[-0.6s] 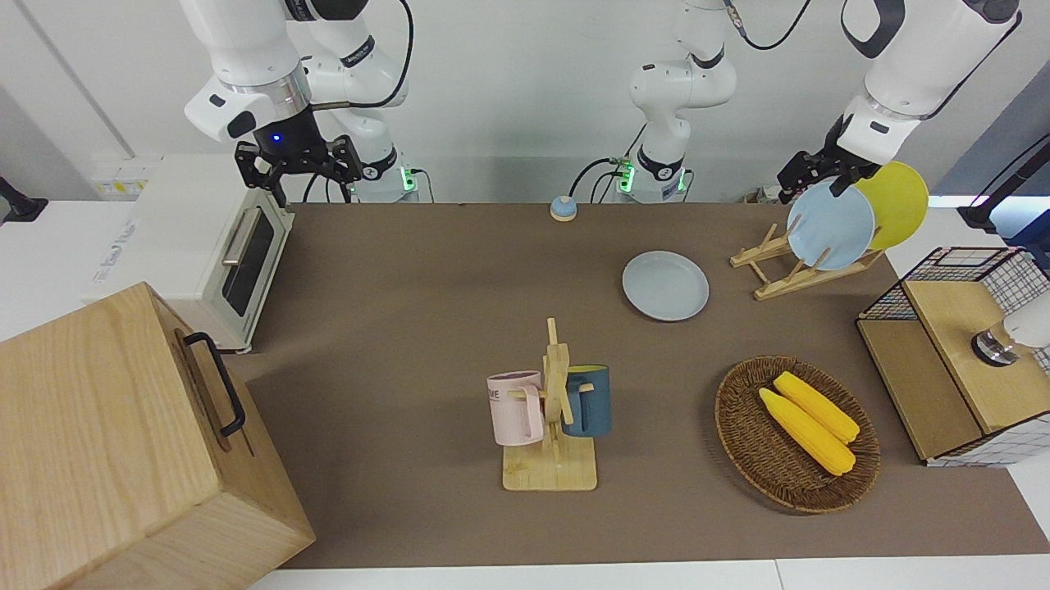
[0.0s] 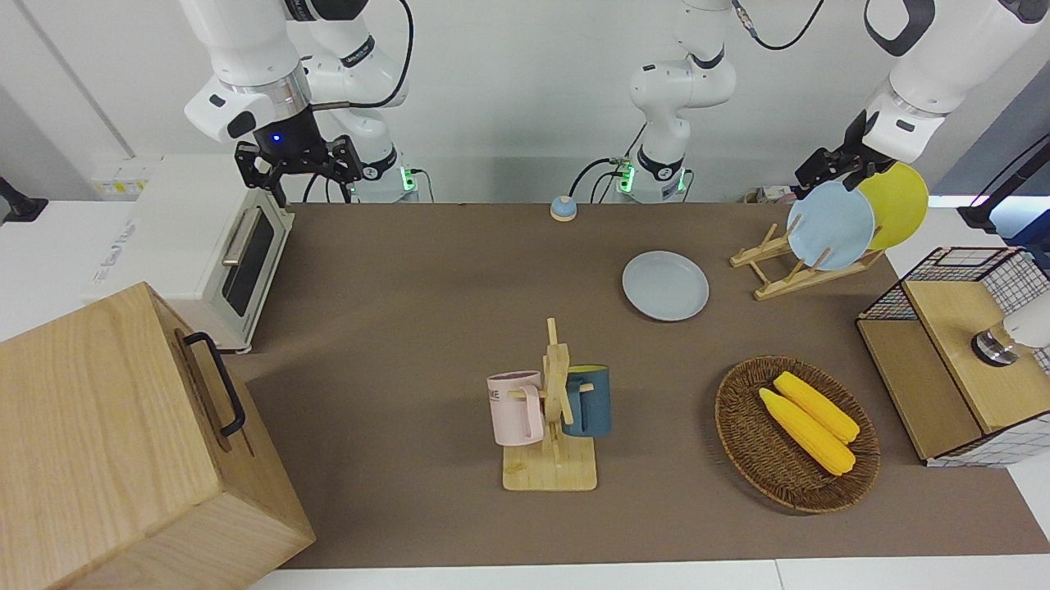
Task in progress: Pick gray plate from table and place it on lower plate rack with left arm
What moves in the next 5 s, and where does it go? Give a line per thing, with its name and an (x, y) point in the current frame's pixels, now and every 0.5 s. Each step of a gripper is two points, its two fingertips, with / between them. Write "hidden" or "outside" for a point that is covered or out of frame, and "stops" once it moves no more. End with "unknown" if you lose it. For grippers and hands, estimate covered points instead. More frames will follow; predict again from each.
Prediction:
gray plate: (664, 285) (664, 285) (664, 285) (664, 285) (664, 285) (665, 286) (666, 286) (666, 287) (676, 283) (713, 266) (757, 247)
robot's left gripper: (801, 194)/(846, 186) (794, 199)/(838, 191) (761, 233)/(802, 225) (716, 266)/(753, 256) (701, 275)/(735, 266) (688, 276)/(719, 267) (692, 280)/(705, 276) (698, 278)/(699, 277) (706, 270)/(706, 270) (753, 246)/(753, 246) (802, 219)/(803, 219)

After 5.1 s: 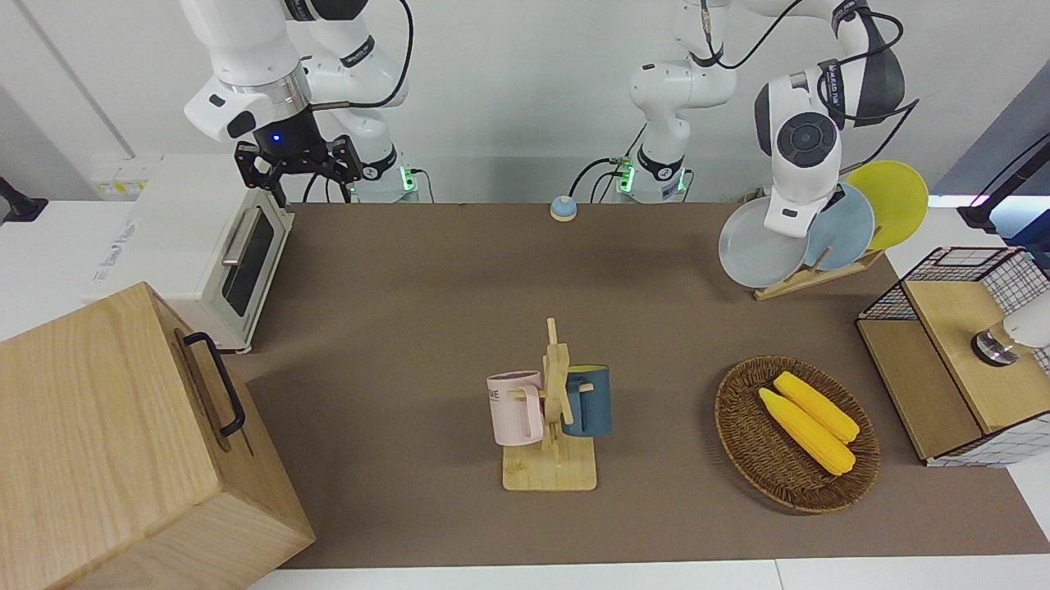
gray plate: (763, 244) (772, 244) (780, 243) (788, 240) (791, 236) (787, 241) (782, 245) stops
robot's left gripper: (805, 218)/(805, 218) (834, 212)/(834, 212) (833, 209)/(833, 209) (828, 207)/(828, 207) (826, 199)/(827, 199) (815, 208)/(815, 208) (807, 214)/(809, 213) (782, 231)/(811, 208) (763, 240)/(801, 210) (775, 225)/(814, 199) (787, 188)/(828, 179)

